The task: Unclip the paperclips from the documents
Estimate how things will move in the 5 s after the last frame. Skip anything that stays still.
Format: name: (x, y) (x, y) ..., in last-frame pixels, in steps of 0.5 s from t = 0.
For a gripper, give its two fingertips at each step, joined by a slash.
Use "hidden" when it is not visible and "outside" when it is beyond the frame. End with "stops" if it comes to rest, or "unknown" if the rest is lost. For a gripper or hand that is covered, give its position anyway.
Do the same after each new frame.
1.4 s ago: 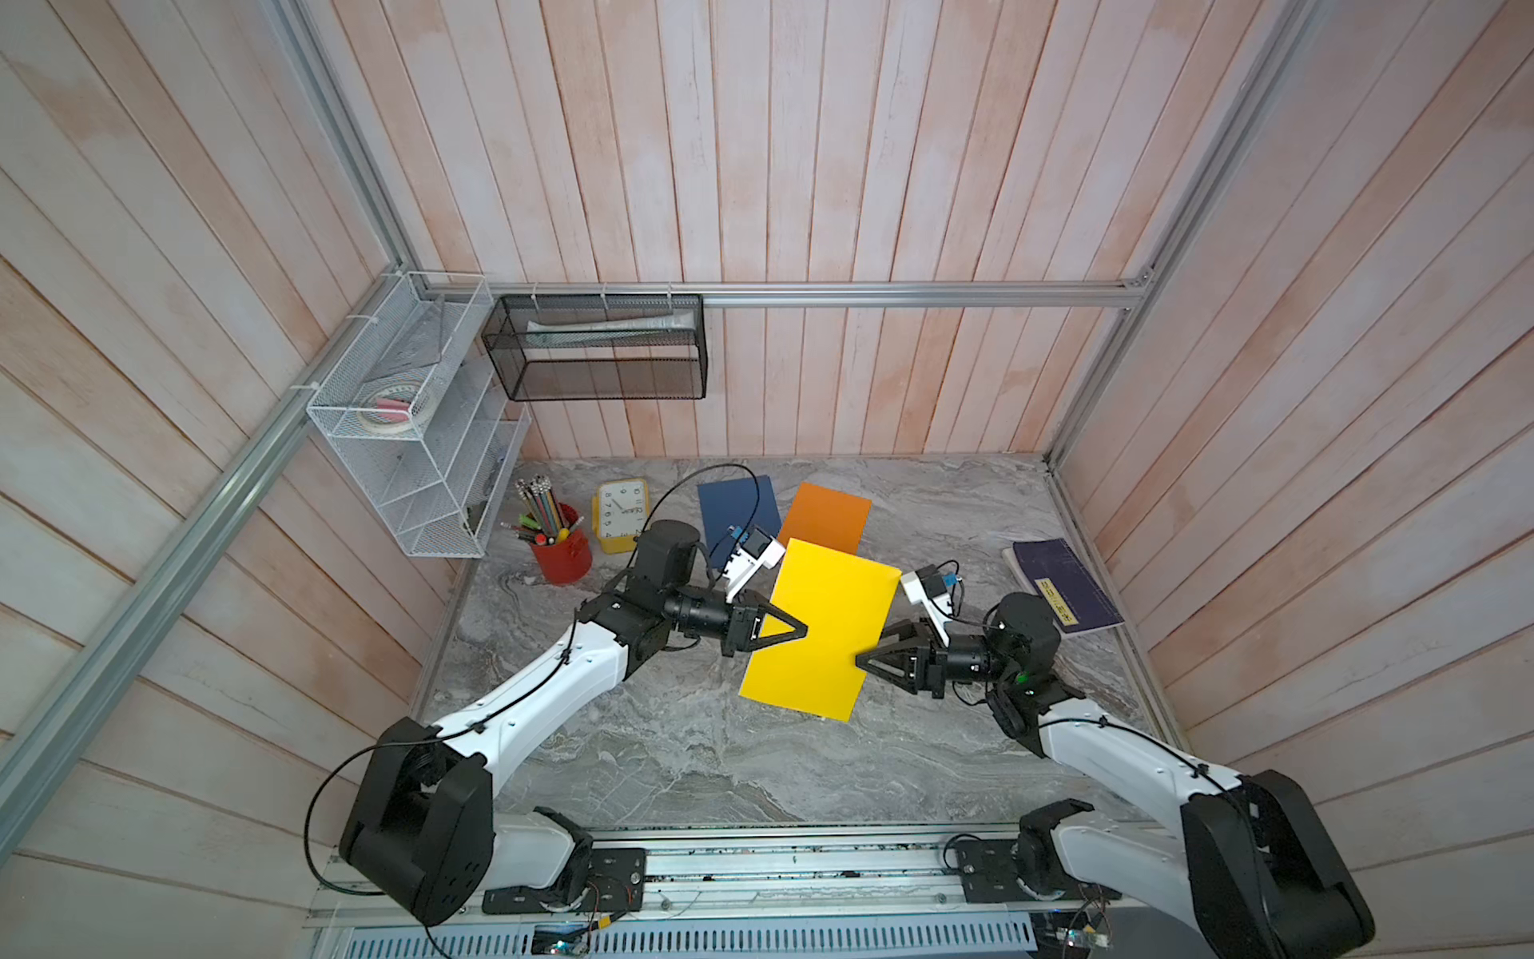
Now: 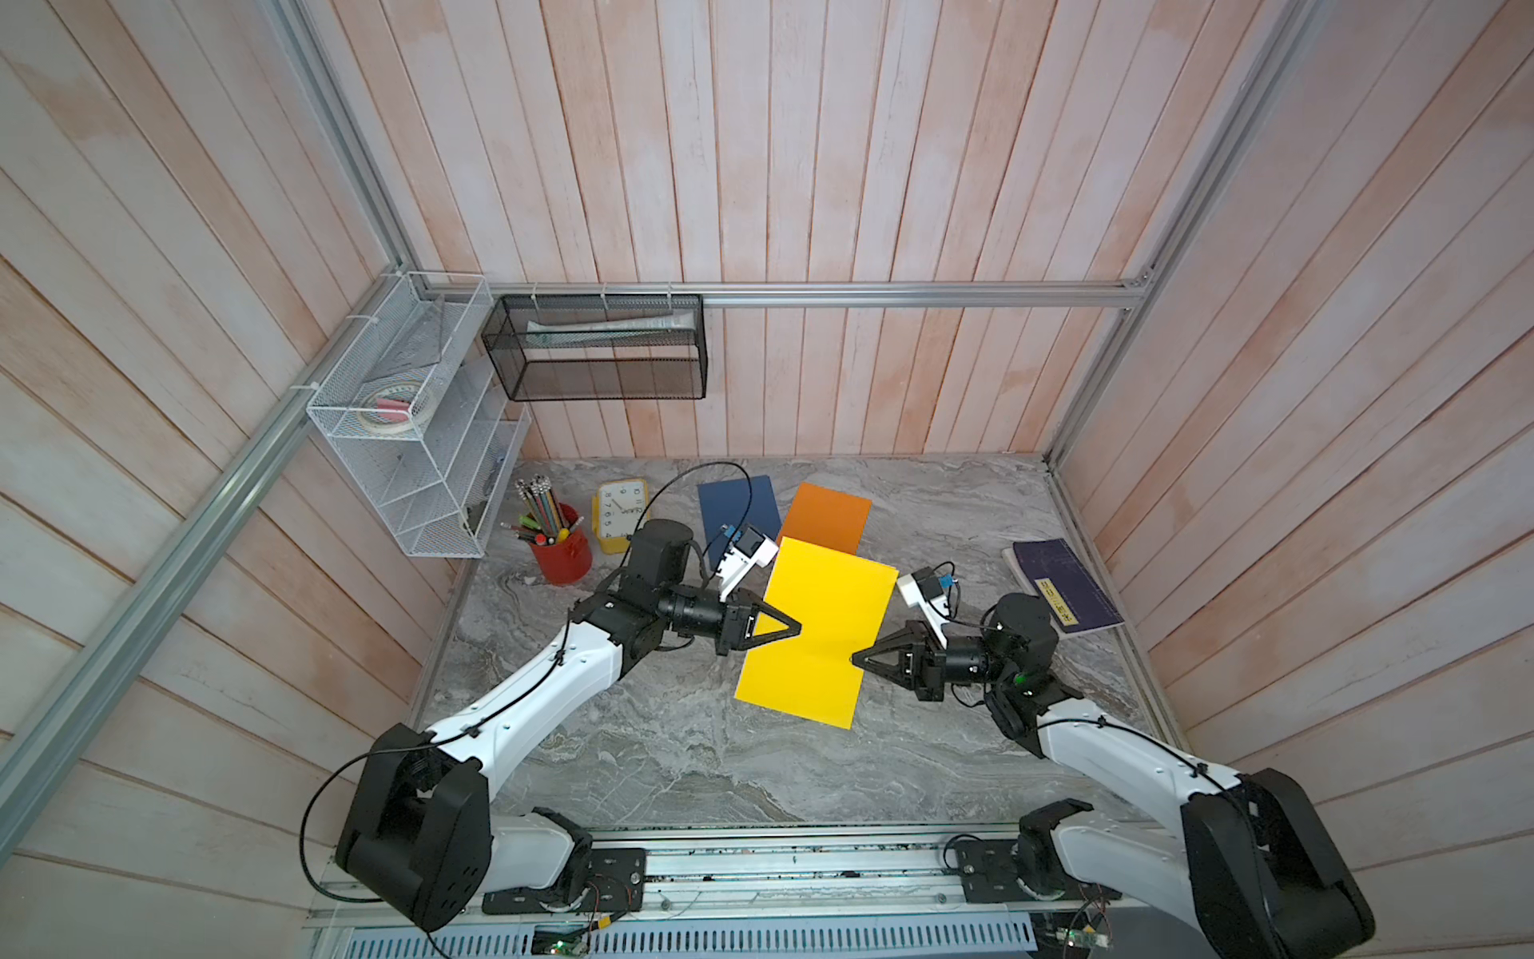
yellow paper document: (815, 633) (812, 631) (808, 629) (801, 626) (792, 622) (785, 627) (779, 630) (765, 626) (751, 622) (740, 613) (735, 597)
robot's left gripper: (798, 629)/(798, 629) (797, 630)/(797, 630) (792, 627)/(792, 627) (787, 626)/(787, 626) (779, 626)/(779, 626) (774, 628)/(775, 628) (771, 632)/(772, 632) (770, 630)/(770, 630) (755, 622)/(756, 622) (730, 610)/(731, 610) (723, 594)/(723, 594)
robot's right gripper: (854, 657)/(854, 657) (853, 659)/(853, 658) (853, 661)/(853, 659) (854, 662)/(853, 660) (878, 635)/(879, 634) (927, 639)/(928, 640) (931, 653)/(934, 654) (932, 651)/(941, 656) (925, 635)/(940, 641) stops

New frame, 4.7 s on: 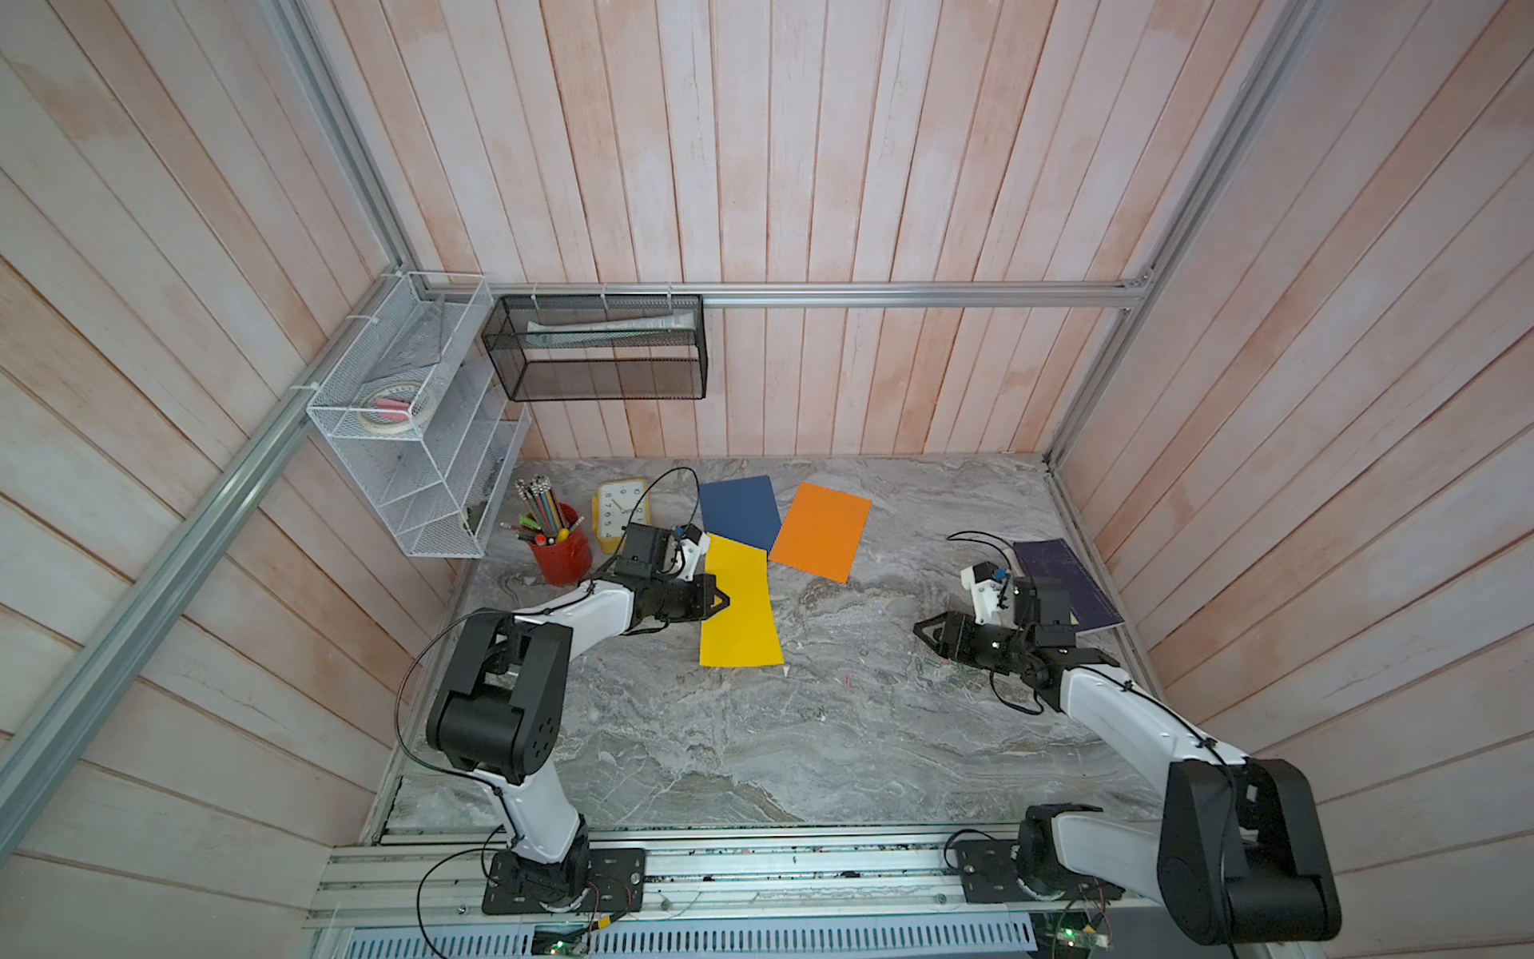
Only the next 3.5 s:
robot's left gripper: (728, 602)/(728, 602) (717, 592)/(721, 591) (694, 591)/(718, 590) (671, 578)/(716, 582) (632, 570)/(687, 575) (569, 582)/(630, 579) (561, 593)/(618, 587) (556, 585)/(614, 578)
robot's right gripper: (916, 628)/(933, 634) (915, 627)/(933, 633) (914, 627)/(932, 633) (915, 611)/(938, 615) (930, 572)/(978, 572) (973, 586)/(1030, 592) stops

